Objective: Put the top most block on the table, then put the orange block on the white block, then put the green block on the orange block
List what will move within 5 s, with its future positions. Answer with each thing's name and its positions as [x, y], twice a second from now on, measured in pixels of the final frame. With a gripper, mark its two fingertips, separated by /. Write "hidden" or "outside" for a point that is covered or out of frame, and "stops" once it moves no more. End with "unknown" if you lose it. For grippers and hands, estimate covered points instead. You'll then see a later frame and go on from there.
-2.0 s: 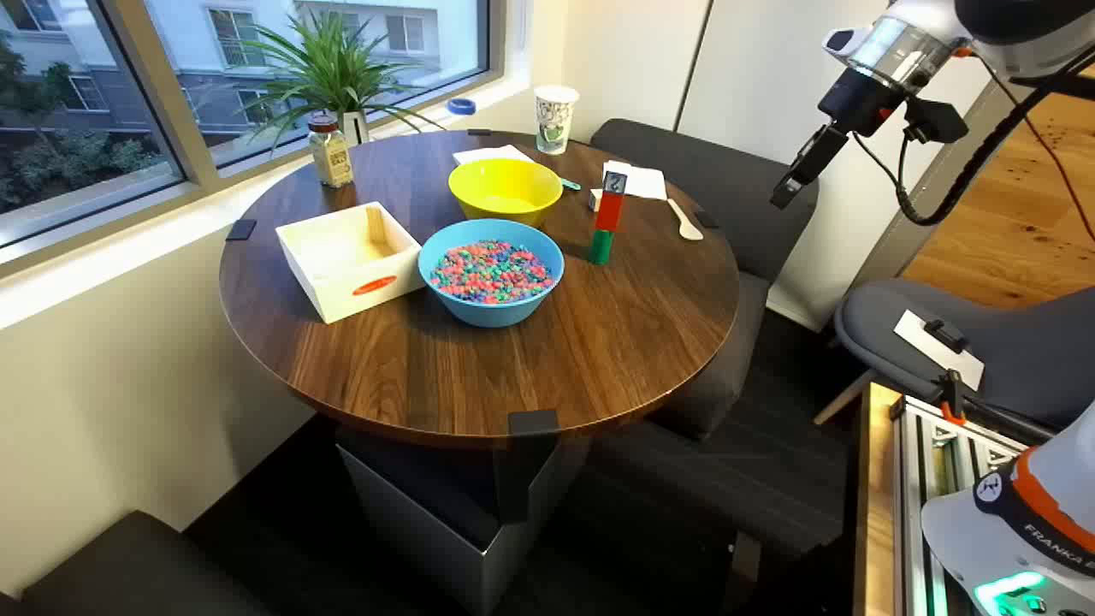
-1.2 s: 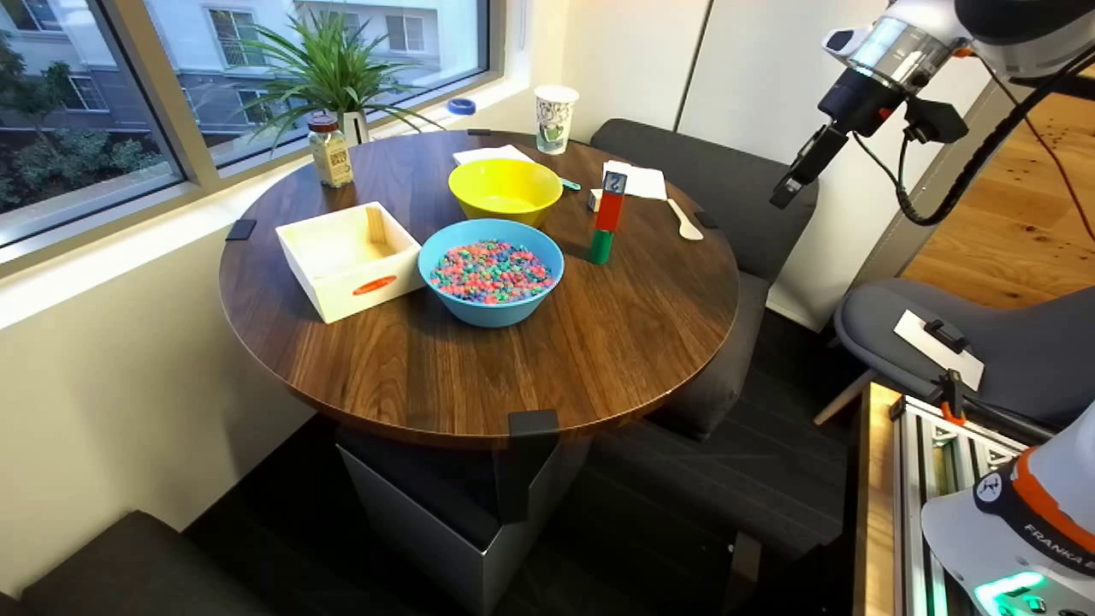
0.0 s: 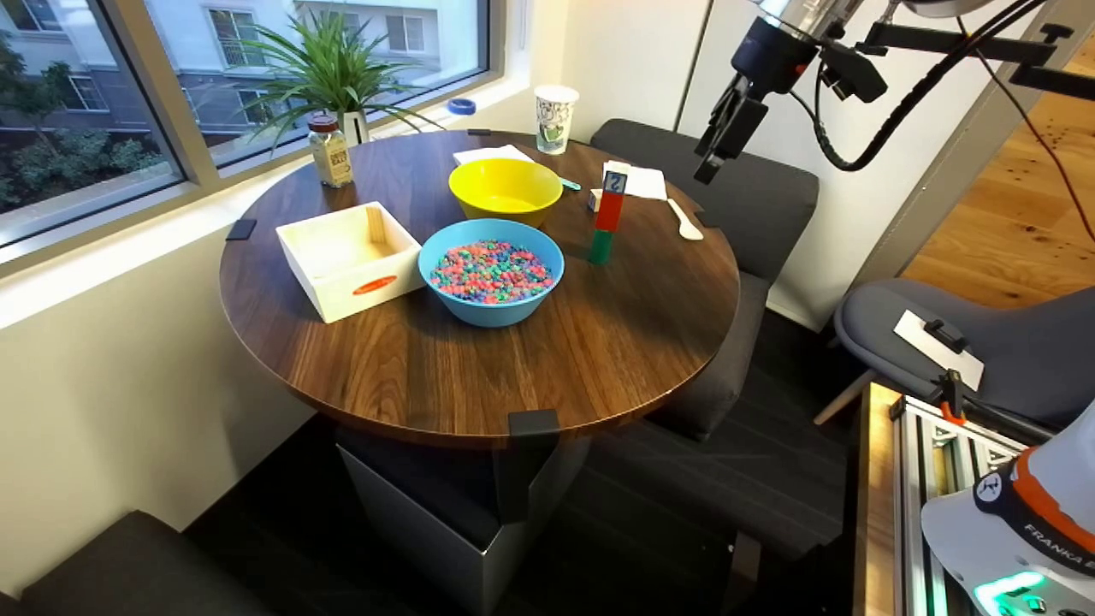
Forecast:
white alphabet block: [614, 178] [614, 178] [614, 178] [614, 178] [614, 178] [617, 178] [630, 178] [644, 178] [656, 184] [667, 207] [677, 230]
gripper: [699, 155]/[700, 181] [659, 145]/[659, 173] [636, 144]/[635, 173] [629, 154]/[627, 182] [627, 161]/[624, 188] [623, 176]/[621, 189] [623, 176]/[622, 186] [622, 155]/[622, 166] [672, 185]/[677, 197] [679, 190]/[685, 202] [690, 215]/[691, 228]

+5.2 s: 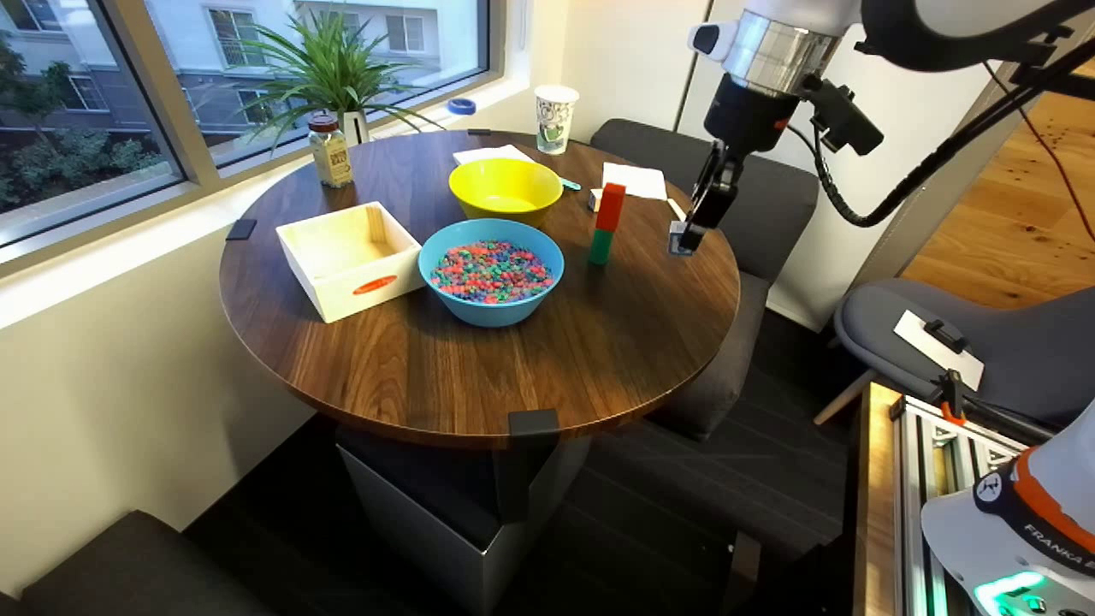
white alphabet block: [681, 240] [664, 261] [646, 280] stops
gripper: [689, 234]/[687, 247] [667, 266]/[662, 278] [652, 276]/[645, 288] [651, 281]/[644, 294] [652, 246]/[634, 275] [668, 180]/[648, 210] [666, 157]/[648, 187] [664, 152]/[644, 178] [648, 169]/[630, 193] [633, 176]/[615, 201] [617, 186]/[606, 203]

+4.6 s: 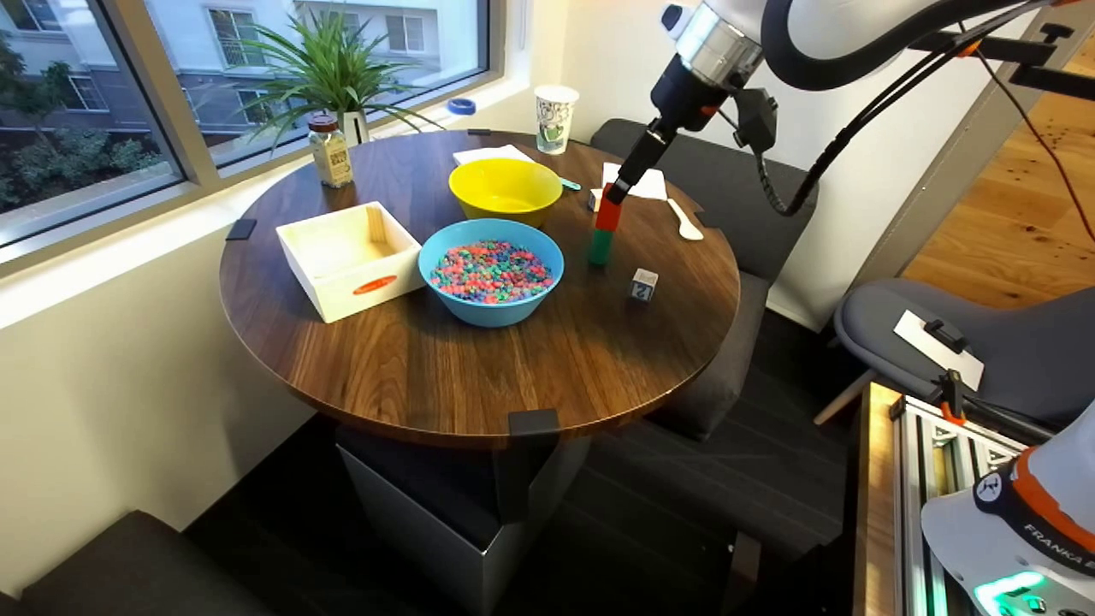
orange block: [609, 207] [609, 207] [608, 204] [621, 188] [645, 201] [668, 222] [679, 241] [678, 247] [664, 250] [659, 254] [655, 258]
gripper: [630, 177]/[613, 201] [614, 188]/[605, 202] [610, 191]/[604, 200] [620, 170]/[613, 178] [657, 176]/[649, 185] [668, 207]/[660, 218] [679, 224]/[670, 235] [678, 230]/[669, 242] [665, 232]/[656, 244] [658, 235]/[650, 247] [657, 240]/[649, 253]

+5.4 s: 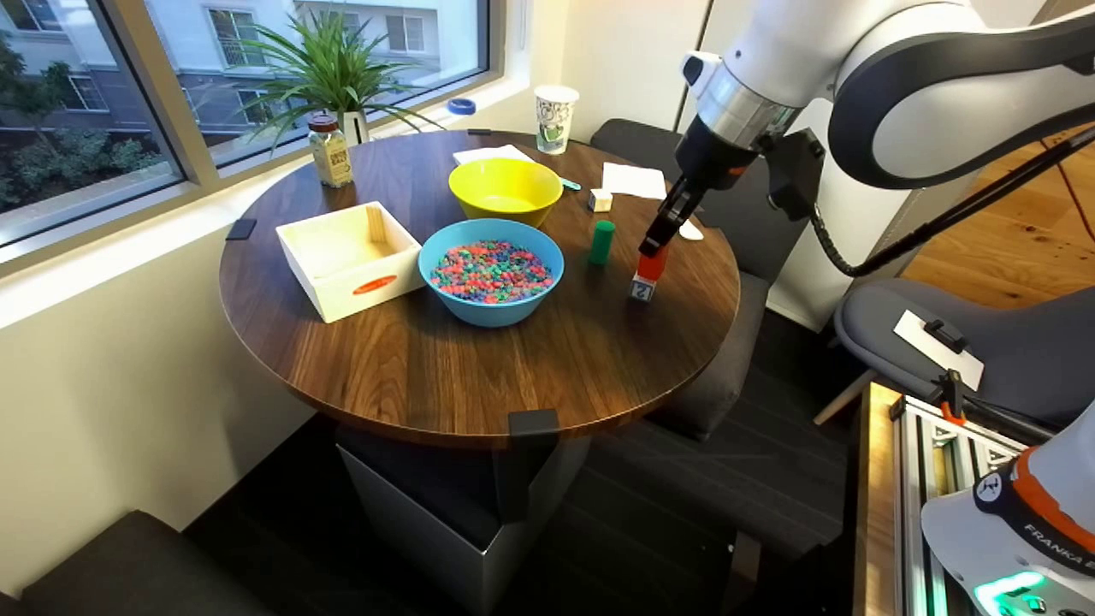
green cylindrical block: [600, 243] [600, 243] [600, 243] [600, 243] [600, 243] [600, 243] [600, 243] [600, 243] [597, 243] [598, 233] [609, 208]
gripper: [654, 239]/[646, 252] [654, 242]/[646, 256] [652, 243]/[645, 256] [658, 236]/[643, 261] [658, 214]/[634, 248] [652, 202]/[622, 228] [635, 209]/[601, 233] [616, 219]/[588, 237] [602, 232]/[589, 240] [596, 224]/[583, 232] [612, 188]/[600, 198]

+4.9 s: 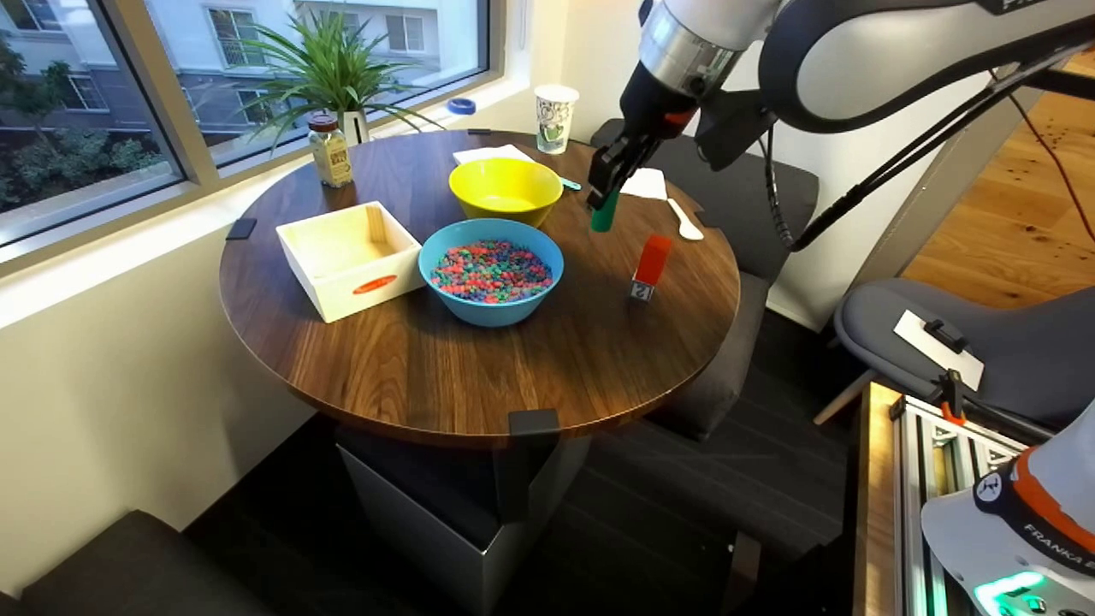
green cylindrical block: [604, 209] [639, 203] [674, 197] [686, 202] [681, 204] [677, 210] [673, 215] [668, 219] stops
gripper: [608, 194]/[595, 204] [646, 172]/[633, 182] [677, 181]/[664, 192] [691, 189]/[676, 199] [686, 190]/[670, 198] [683, 197]/[667, 204] [673, 200]/[656, 207] stops

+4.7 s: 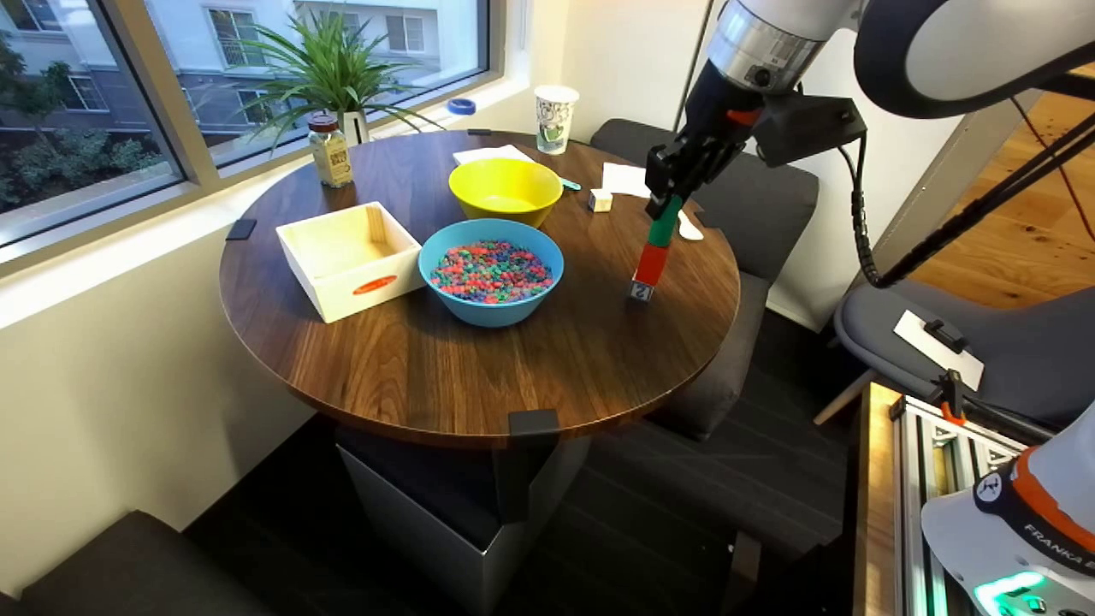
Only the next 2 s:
gripper: [670, 208]/[653, 214] [669, 207]/[652, 214] [678, 203]/[643, 217] [689, 181]/[643, 199] [701, 107]/[651, 118]

